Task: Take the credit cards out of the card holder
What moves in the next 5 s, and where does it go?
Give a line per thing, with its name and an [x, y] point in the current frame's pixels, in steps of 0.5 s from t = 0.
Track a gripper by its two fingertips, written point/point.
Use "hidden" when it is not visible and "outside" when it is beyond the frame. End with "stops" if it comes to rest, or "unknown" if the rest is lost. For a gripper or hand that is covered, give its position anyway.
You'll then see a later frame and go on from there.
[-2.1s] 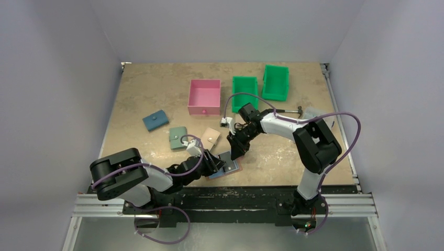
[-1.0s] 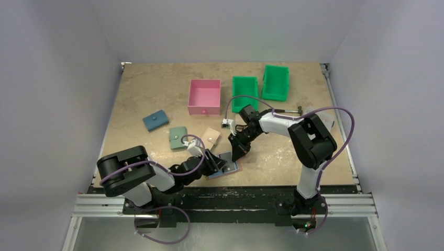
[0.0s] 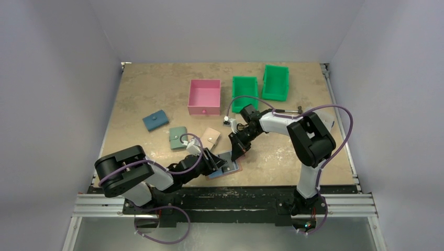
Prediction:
right gripper: [232, 161]/[235, 159] [230, 162]/[234, 161] [230, 163]/[233, 162] [230, 162]/[234, 161] [233, 160]/[236, 159] [236, 159]/[244, 157] [239, 159]/[254, 155] [240, 162]/[255, 156] [239, 162]/[252, 156] [237, 158]/[244, 156] [234, 160]/[244, 159]

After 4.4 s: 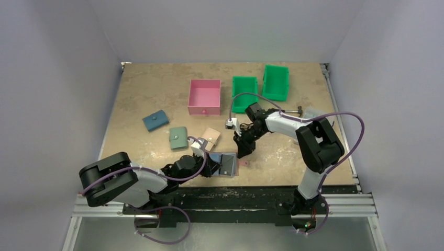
right gripper: [238, 157]/[243, 156] [234, 160]/[244, 159] [230, 162]/[244, 162] [230, 158]/[241, 160] [230, 157]/[240, 159] [228, 157]/[239, 159] [226, 157]/[235, 159] [229, 161]/[238, 162] [233, 166]/[240, 165] stops

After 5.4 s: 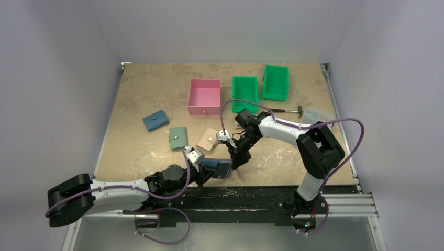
black credit card: [222, 170] [222, 169] [222, 169] [221, 169] [219, 167] [217, 165] [216, 164] [215, 163] [217, 164] [220, 165] [221, 166]
right gripper: [233, 169]/[238, 166] [232, 169]/[237, 166] [233, 169]/[238, 166] [234, 169]/[238, 166] [234, 168]/[238, 165] [234, 167]/[239, 164] [240, 161]/[249, 156] [243, 157]/[257, 152] [234, 160]/[250, 155] [225, 161]/[234, 159] [222, 163]/[226, 163]

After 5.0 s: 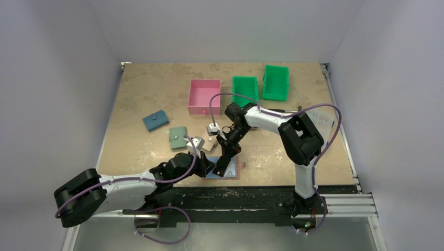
black credit card: [221, 166] [238, 141] [264, 102] [270, 88] [271, 83] stops
left gripper: [215, 164]/[211, 169] [214, 153]/[207, 165] [213, 146]/[206, 160] [211, 145]/[205, 160] [211, 145]/[204, 159] [212, 145]/[205, 160] [218, 149]/[210, 162] [227, 159]/[220, 167] [237, 162]/[233, 170] [245, 161]/[239, 169] [249, 161]/[242, 170]
right gripper: [222, 163]/[226, 163] [240, 137]/[243, 139] [267, 99]/[269, 103] [273, 86]/[274, 90] [274, 80]/[275, 84] [275, 79]/[279, 82] [268, 100]/[280, 106] [265, 120]/[261, 139] [262, 128]/[259, 145] stops

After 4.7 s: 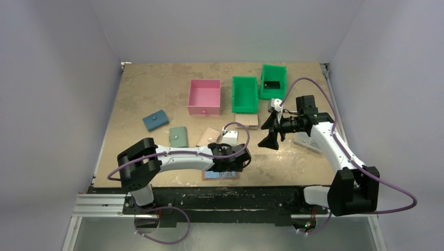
left gripper: [249, 161]/[242, 169] [250, 161]/[243, 170] [248, 161]/[241, 169] [240, 160]/[233, 167] [232, 160]/[225, 166] [233, 162]/[224, 168] [234, 163]/[225, 168] [234, 163]/[225, 168] [233, 163]/[224, 168] [231, 164]/[222, 169] [228, 164]/[219, 171]
right gripper: [262, 128]/[258, 145] [262, 128]/[258, 145] [262, 128]/[258, 145] [255, 133]/[252, 146] [249, 139]/[245, 146] [240, 148]/[237, 154] [237, 151]/[235, 157] stops

